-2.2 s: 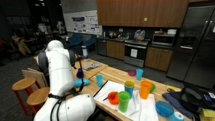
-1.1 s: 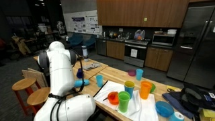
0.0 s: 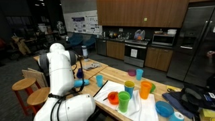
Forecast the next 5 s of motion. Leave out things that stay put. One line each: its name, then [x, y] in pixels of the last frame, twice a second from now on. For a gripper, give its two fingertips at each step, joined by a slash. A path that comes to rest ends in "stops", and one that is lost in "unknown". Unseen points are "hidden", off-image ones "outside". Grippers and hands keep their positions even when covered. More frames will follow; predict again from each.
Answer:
light blue plastic cup: [79, 83] [79, 83] [79, 83] [80, 83] [80, 82] [80, 79] [80, 77] [79, 76] [81, 74] [83, 74] [86, 74]
light blue plastic cup: [84, 83] [84, 83] [85, 83] [86, 83] [86, 82] [86, 81] [85, 80] [84, 79] [89, 80] [93, 84] [93, 87]
gripper: [75, 78]/[70, 83] [77, 80]/[72, 85] [79, 81]/[75, 85] [80, 82]/[78, 84] [80, 81]/[79, 83] [81, 77]/[80, 79] [80, 74]/[80, 75] [80, 73]/[80, 74] [81, 72]/[81, 72] [83, 70]/[83, 71] [85, 71]/[85, 71]

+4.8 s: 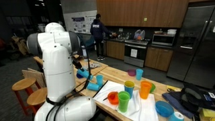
light blue plastic cup: [85, 74] [88, 74] [86, 72] [85, 70] [85, 72] [85, 72] [86, 71] [87, 69] [88, 69] [90, 70] [92, 72]
gripper: [84, 71]/[84, 71] [87, 72]/[87, 72] [87, 70]/[87, 70] [84, 68]/[83, 68] [85, 71]/[85, 71] [85, 72]/[85, 72] [85, 70]/[85, 70] [87, 68]/[87, 68] [89, 69]/[88, 69] [88, 69]/[88, 69] [89, 71]/[89, 70]

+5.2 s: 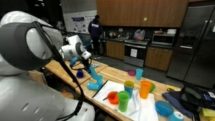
light blue plastic cup: [92, 72] [94, 72] [93, 71] [93, 73] [93, 73] [95, 73] [95, 75] [95, 74] [94, 73] [94, 72] [97, 71]
gripper: [90, 72]/[90, 72] [92, 73]/[92, 72] [91, 71]/[91, 70] [91, 75]/[91, 74] [91, 75]/[92, 74] [94, 75]/[94, 74] [94, 76]/[94, 75] [94, 76]/[94, 75] [93, 75]/[93, 74] [92, 73]/[92, 72] [96, 72]/[96, 72]

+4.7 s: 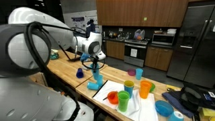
light blue plastic cup: [95, 72] [97, 71] [98, 70] [98, 70] [99, 71] [98, 76] stops
gripper: [94, 73]/[95, 72] [97, 72]/[97, 71] [98, 70]/[98, 70] [98, 71]/[98, 70] [99, 71]/[99, 71] [98, 72]/[99, 70] [98, 72]/[98, 70] [96, 71]/[96, 67] [92, 71]/[92, 67] [89, 71]/[88, 69] [87, 74]/[83, 73]

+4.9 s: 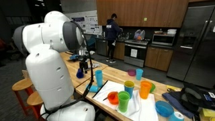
gripper: [87, 73]/[83, 72] [88, 74]/[84, 74] [89, 76]/[85, 76] [92, 76]/[88, 77] [92, 76]/[88, 77] [92, 76]/[88, 78] [93, 77]/[89, 79] [91, 77]/[86, 80] [89, 78]/[83, 82] [89, 82]/[83, 85] [88, 85]/[82, 88]

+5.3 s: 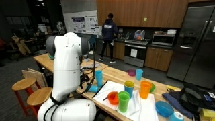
light blue plastic cup: [92, 88] [92, 88] [92, 88] [92, 88] [92, 88] [92, 87] [88, 85] [86, 83] [87, 82] [86, 78] [84, 71]
gripper: [89, 86]/[83, 89] [89, 85]/[83, 88] [90, 85]/[85, 88] [92, 82]/[87, 86] [92, 83]/[89, 86] [91, 85]/[91, 85] [89, 82]/[89, 83] [86, 81]/[85, 81] [87, 81]/[87, 81] [86, 78]/[85, 78] [85, 70]/[84, 70]

